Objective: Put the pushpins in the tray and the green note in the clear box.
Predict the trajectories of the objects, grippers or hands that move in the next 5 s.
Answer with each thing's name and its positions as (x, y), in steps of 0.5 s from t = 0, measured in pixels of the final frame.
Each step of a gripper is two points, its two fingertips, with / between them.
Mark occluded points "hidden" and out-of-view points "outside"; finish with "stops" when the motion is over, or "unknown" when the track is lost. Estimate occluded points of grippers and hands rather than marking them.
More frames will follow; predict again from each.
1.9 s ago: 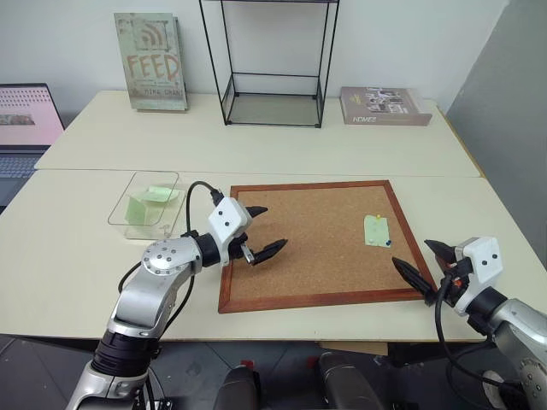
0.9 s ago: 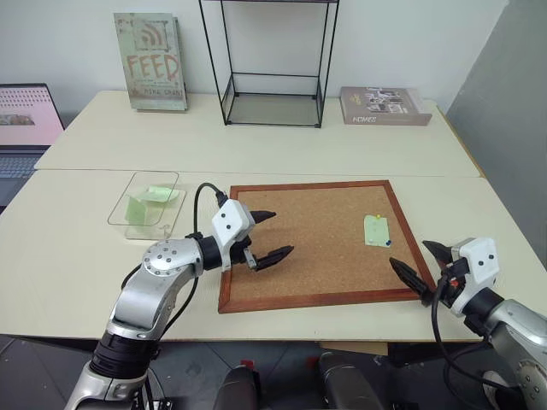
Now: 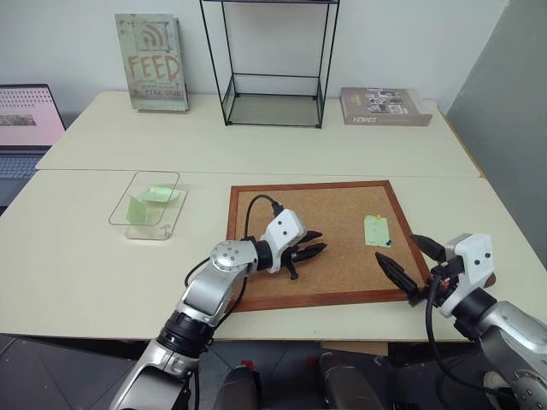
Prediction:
yellow pushpin: (378, 217) (378, 217) (378, 217) (378, 217) hidden hidden hidden hidden (464, 272) hidden (467, 272)
left gripper: (323, 234)/(327, 245) (332, 242)/(333, 244) (332, 244)/(332, 246) (332, 245)/(332, 247) (332, 245)/(332, 248) (333, 246)/(333, 248) stops
right gripper: (410, 235)/(375, 252) (405, 220)/(372, 233) (396, 210)/(372, 221) (383, 213)/(374, 218) (379, 205)/(376, 208) (416, 215)/(414, 217) (452, 247)/(450, 250) (471, 266)/(458, 274) (471, 228)/(445, 235) (405, 233)/(385, 239) (395, 236)/(387, 240)

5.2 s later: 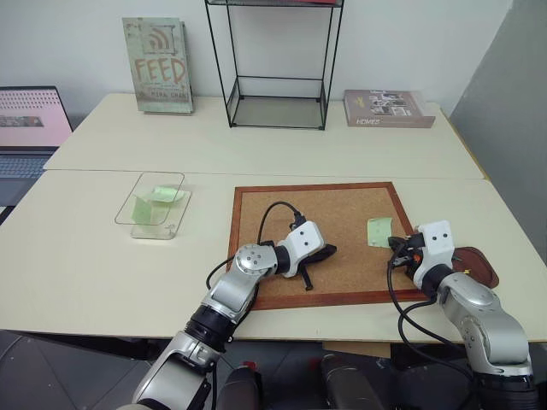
green paper note: (379, 232) (380, 232) (380, 232) (380, 232) (380, 232) (380, 232) (380, 232) (381, 232) (384, 219) (388, 205) (383, 197)
left gripper: (337, 247)/(337, 249) (338, 247)/(338, 249) (337, 247)/(337, 249) (337, 246)/(337, 249) (337, 247)/(337, 249) (337, 246)/(337, 249) (338, 247)/(338, 249) (338, 247)/(338, 249) (338, 247)/(338, 249) (336, 226)/(343, 235) (348, 202)/(357, 213)
right gripper: (391, 237)/(388, 240) (392, 236)/(390, 238) (412, 230)/(410, 232) (465, 264)/(462, 267) (469, 263)/(464, 267) (441, 247)/(427, 253) (389, 236)/(375, 242) (377, 237)/(369, 241) (376, 222)/(374, 225) (381, 208)/(378, 211) (375, 206)/(372, 208)

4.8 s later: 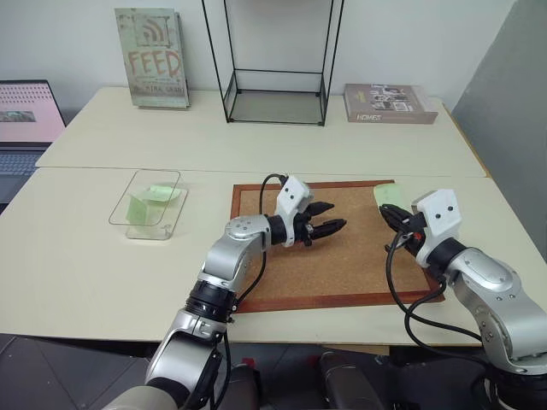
green paper note: (390, 199) (372, 195) (362, 200) (360, 201) (356, 202) (359, 209) (362, 217) (360, 218) (358, 216) (267, 163) (176, 163)
left gripper: (334, 205)/(347, 221) (368, 198)/(373, 200) (373, 197)/(374, 199) (364, 196)/(365, 198) (360, 196)/(360, 198) (365, 203)/(365, 206) (369, 211)/(371, 214) (368, 213)/(370, 214) (366, 211)/(368, 213) (270, 158)/(272, 160) (175, 160)/(178, 161)
right gripper: (382, 204)/(379, 207) (363, 208)/(361, 210) (354, 214)/(351, 216) (352, 212)/(349, 215) (350, 207)/(345, 212) (415, 236)/(411, 240) (479, 266)/(476, 268) (468, 269)/(463, 272) (462, 262)/(456, 262) (388, 213)/(374, 230) (326, 204)/(314, 232)

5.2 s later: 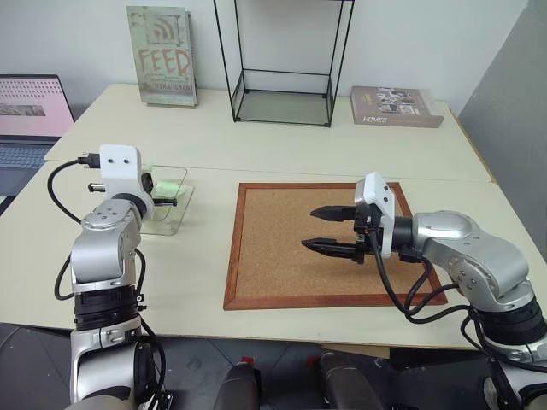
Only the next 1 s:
green paper note: (145, 181) (154, 198) (157, 205)
left gripper: (144, 179)/(147, 179) (135, 184)/(165, 182) (127, 173)/(174, 170)

